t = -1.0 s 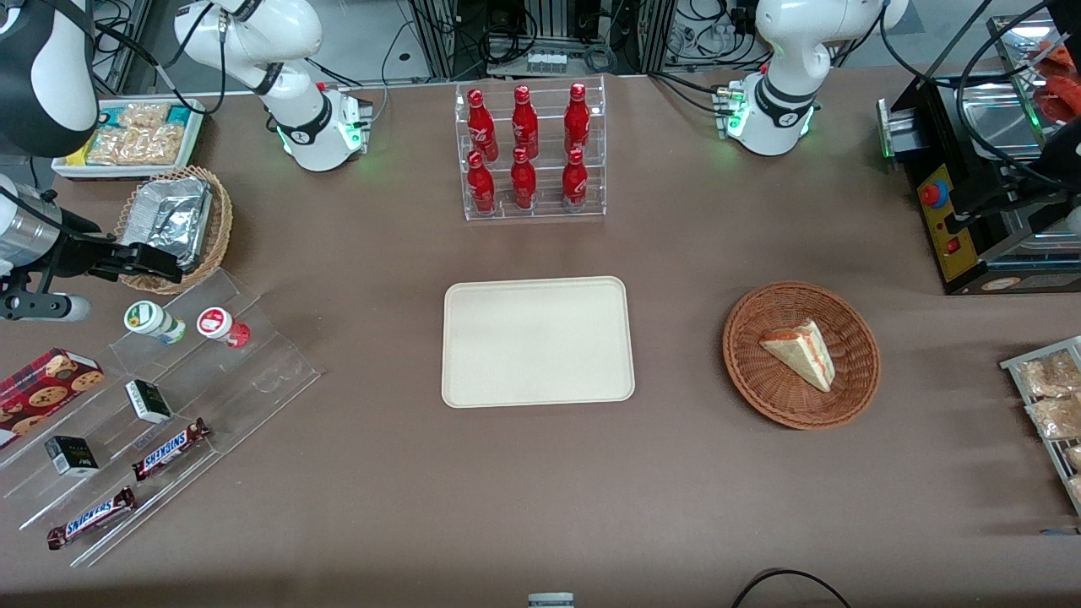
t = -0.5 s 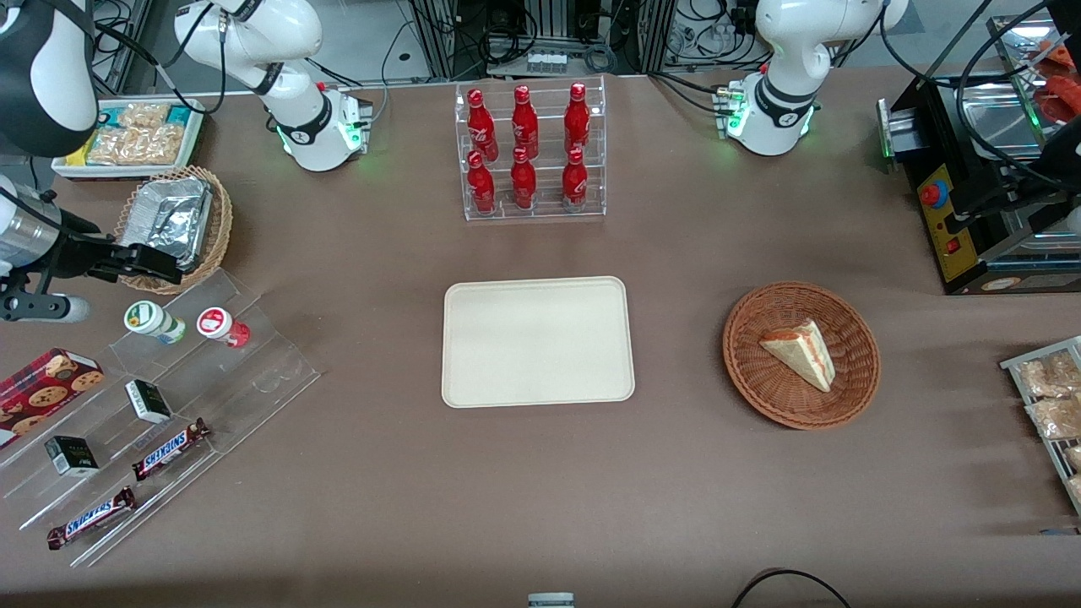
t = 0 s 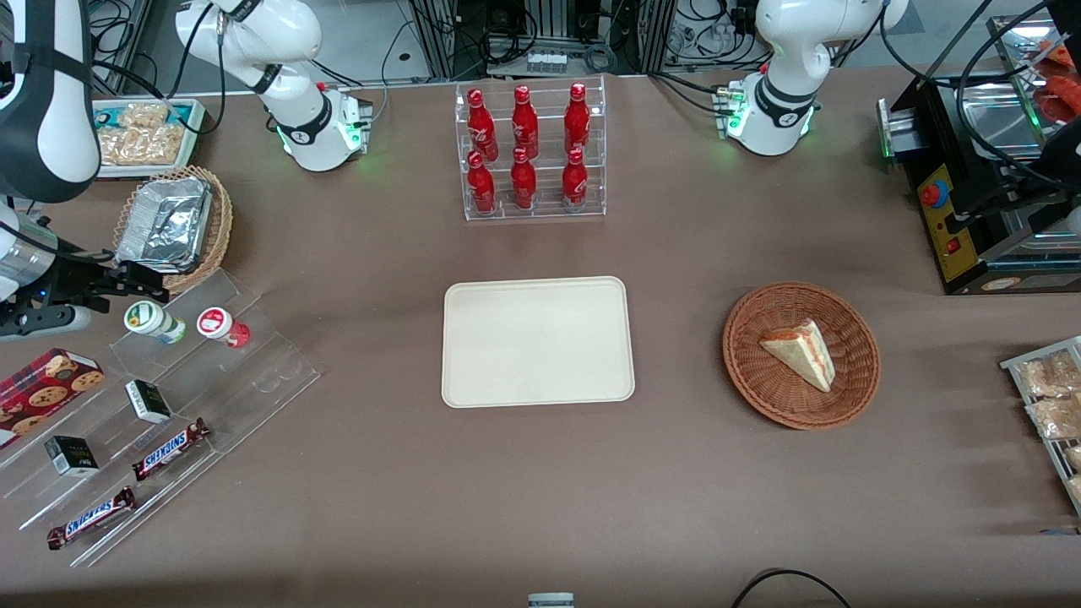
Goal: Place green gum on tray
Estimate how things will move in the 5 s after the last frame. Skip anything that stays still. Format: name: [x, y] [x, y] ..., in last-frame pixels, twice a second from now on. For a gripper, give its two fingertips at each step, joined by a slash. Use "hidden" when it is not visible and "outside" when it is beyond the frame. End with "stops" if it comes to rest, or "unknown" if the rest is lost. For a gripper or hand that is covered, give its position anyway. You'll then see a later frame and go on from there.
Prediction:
green and white gum canister: [154, 321] [154, 321] [154, 321] [154, 321] [154, 321] [154, 321] [154, 321] [154, 321] [150, 320] [146, 316] [188, 310]
gripper: [112, 307]/[166, 298] [112, 317]/[164, 296] [119, 321]/[170, 296] [111, 324]/[161, 297] [120, 326]/[169, 301] [120, 326]/[169, 301] [130, 327]/[168, 308] [135, 326]/[165, 311] [134, 325]/[164, 310] [122, 320]/[153, 303] [154, 316]/[187, 298]

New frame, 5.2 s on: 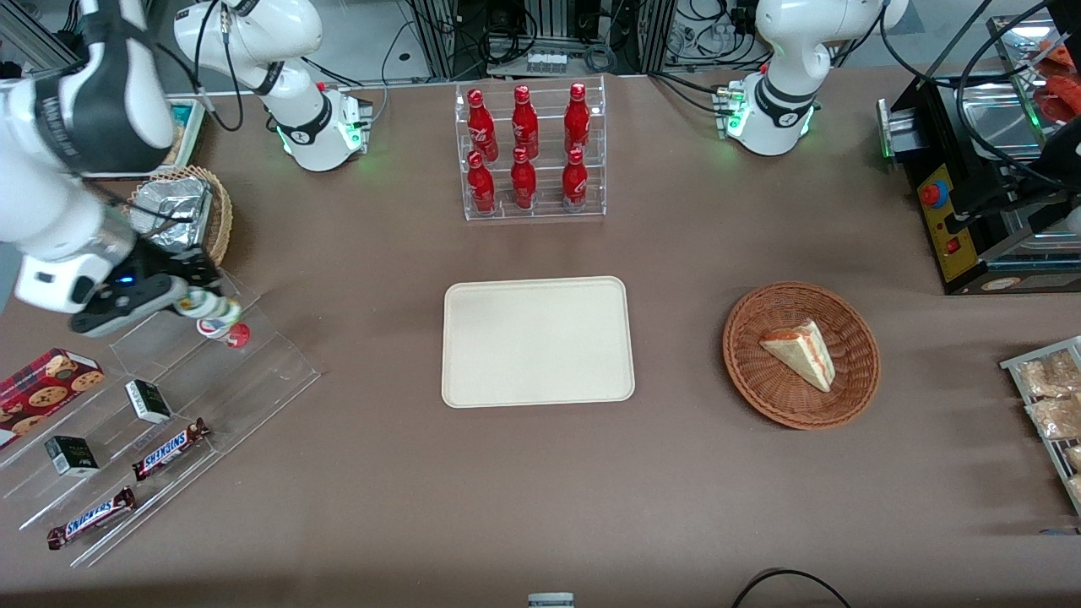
green and white gum canister: [209, 307] [327, 293] [432, 299] [475, 308] [512, 317] [530, 320] stops
gripper: [184, 310]/[217, 293] [304, 288]/[337, 279] [414, 289]/[446, 285] [490, 311]/[520, 309] [509, 320]/[537, 317] [518, 317]/[546, 314] [497, 324]/[543, 320] [417, 305]/[470, 301] [291, 278]/[346, 274] [197, 280]/[253, 280] [133, 282]/[188, 289]

